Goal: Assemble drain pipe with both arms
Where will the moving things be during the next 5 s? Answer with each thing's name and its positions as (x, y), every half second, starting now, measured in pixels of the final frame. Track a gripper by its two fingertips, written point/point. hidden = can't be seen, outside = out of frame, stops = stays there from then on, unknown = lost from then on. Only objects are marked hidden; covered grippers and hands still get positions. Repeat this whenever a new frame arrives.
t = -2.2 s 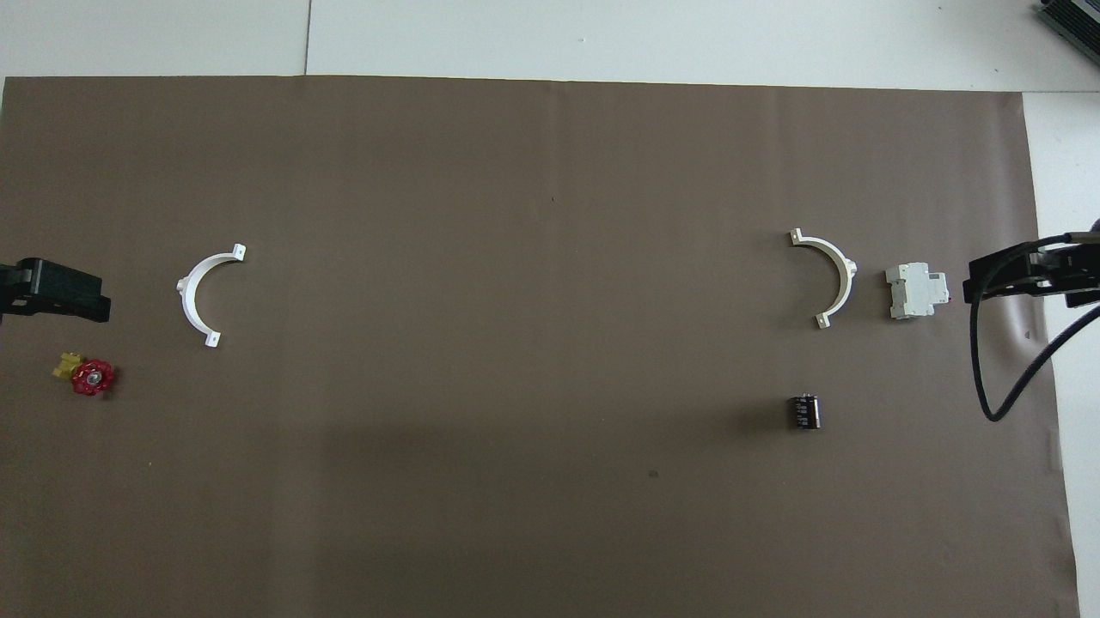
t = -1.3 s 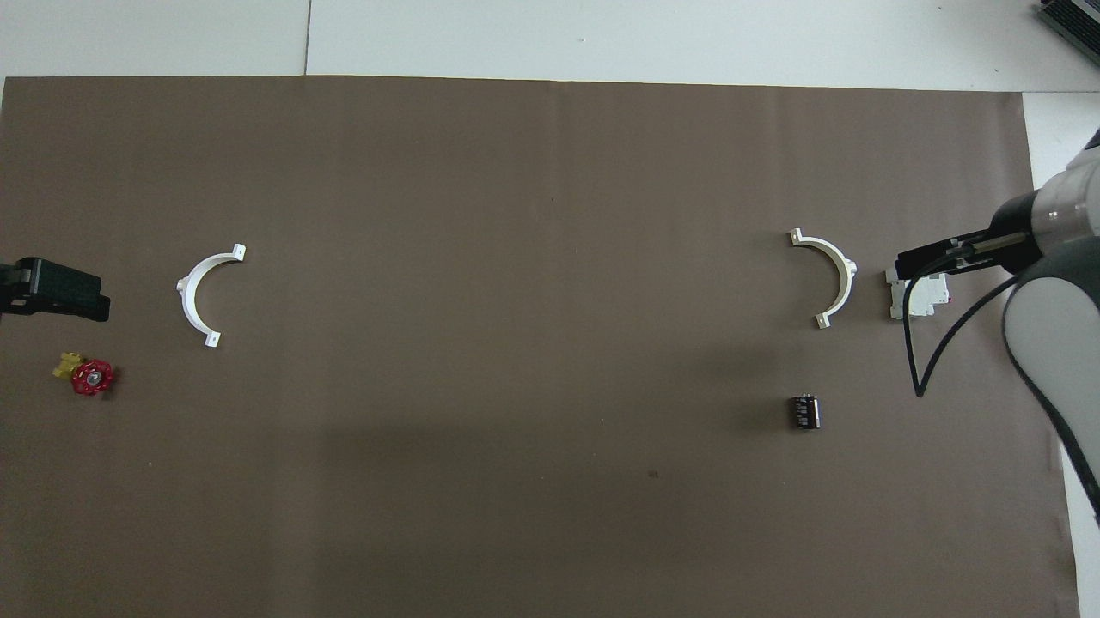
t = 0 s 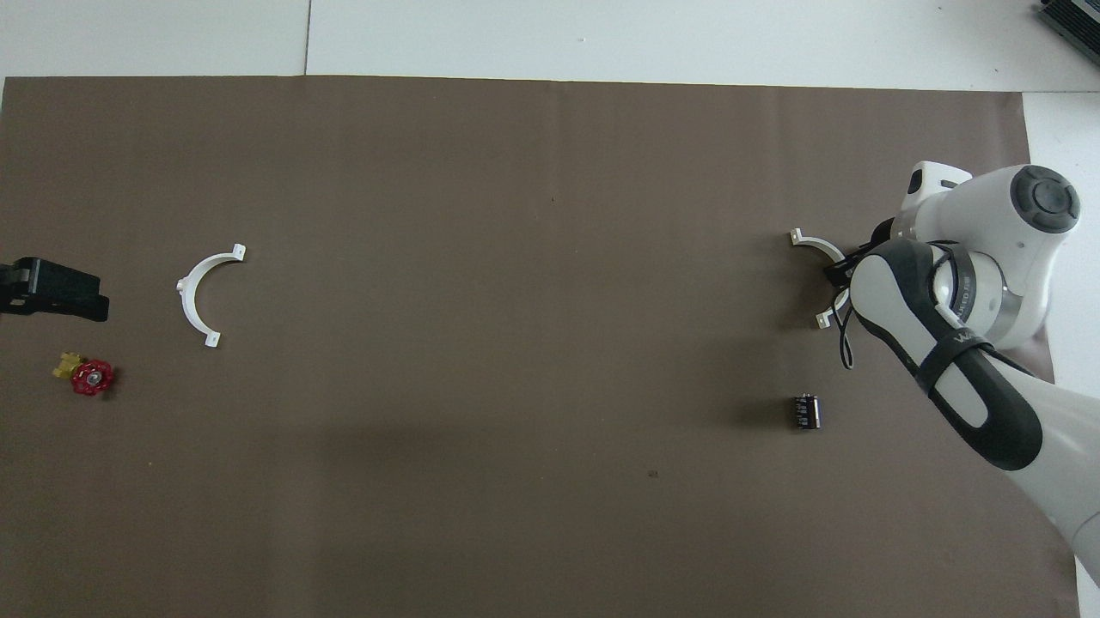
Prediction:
white half-ring pipe clamp: (827, 278) (827, 278) (712, 262) (629, 284) (554, 319) stops
robot's left gripper: (94, 308)/outside (94, 307)/outside (90, 305)/outside (90, 283)/outside (119, 269)/(35, 281) (166, 250)/(95, 261) (186, 256)/(120, 262) (212, 274)/(152, 277) (204, 279)/(142, 281) (191, 273)/(126, 275) (199, 275)/(135, 276)
robot's right gripper: (861, 252)/(829, 271) (843, 250)/(833, 256) (712, 256)/(699, 259) (600, 292)/(587, 295) (578, 307)/(565, 310) (581, 311)/(569, 314) (598, 298)/(551, 304) (802, 234)/(726, 224) (1030, 255)/(941, 242) (1056, 273)/(965, 269) (1048, 282)/(957, 279)

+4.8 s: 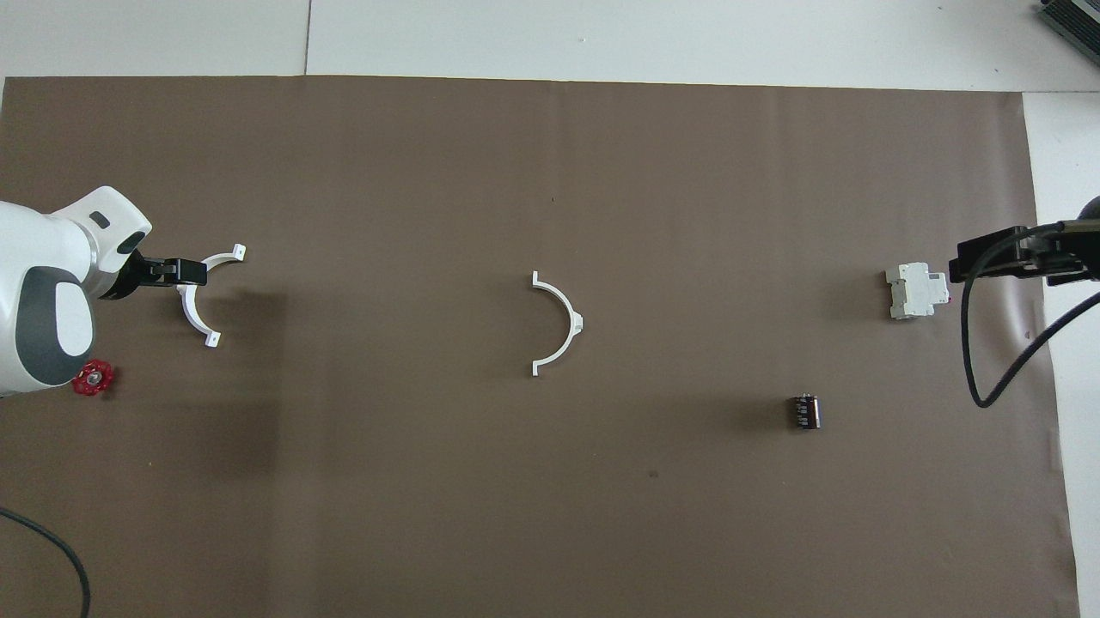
white half-ring pipe clamp: (208, 294) (208, 294) (208, 293) (208, 285) (250, 278) (374, 278) (455, 297) (491, 313) (507, 322) stops
robot's left gripper: (198, 276)/(135, 278) (202, 274)/(139, 276) (206, 275)/(146, 277) (188, 277)/(174, 277) (229, 272)/(215, 274) (365, 281)/(352, 284) (452, 304)/(438, 306) (463, 304)/(450, 305) (496, 322)/(482, 321) stops
robot's right gripper: (1048, 274)/(956, 271) (1069, 305)/(978, 299) (1068, 308)/(977, 301) (1067, 307)/(975, 301) (1068, 307)/(976, 301) (1069, 300)/(977, 294) stops

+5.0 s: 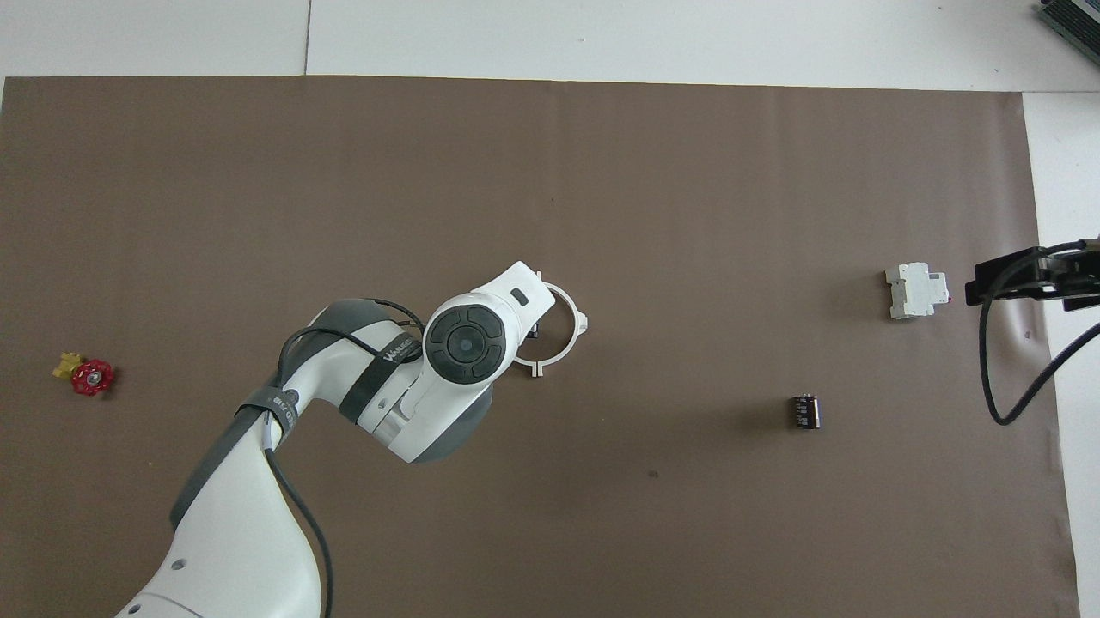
robot's left gripper: (497, 316)/(484, 316) (500, 316)/(484, 315) (519, 315)/(461, 312) (412, 275)/(342, 281) (158, 247)/(66, 257) (111, 260)/(15, 269) (71, 306)/outside (87, 306)/outside (125, 306)/(27, 308) (147, 302)/(48, 306) (140, 286)/(41, 291)

